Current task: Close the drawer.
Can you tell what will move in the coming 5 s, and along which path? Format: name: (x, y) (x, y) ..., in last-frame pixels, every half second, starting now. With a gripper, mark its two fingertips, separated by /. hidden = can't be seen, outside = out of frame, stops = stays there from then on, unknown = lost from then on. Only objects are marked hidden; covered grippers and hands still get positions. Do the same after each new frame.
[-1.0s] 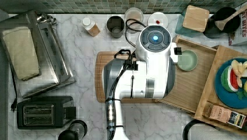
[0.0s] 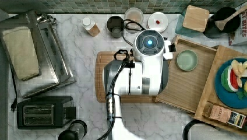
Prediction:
wooden drawer with black handle: (186, 75) (186, 75) (186, 75) (186, 75) (186, 75) (186, 75) (189, 76) (195, 78) (204, 81) (219, 86) (223, 87)
small green bowl: (187, 60) (187, 60) (187, 60) (187, 60) (187, 60) (187, 60) (189, 61) (195, 63) (203, 66) hidden hidden
gripper: (145, 62)/(142, 60) (143, 63)/(140, 62) (146, 60)/(142, 59) (146, 55)/(144, 53) (148, 61)/(145, 60) (148, 65)/(145, 63) (153, 66)/(151, 65) (160, 68)/(157, 67) (170, 72)/(167, 71) (187, 77)/(184, 77) (192, 79)/(189, 78)

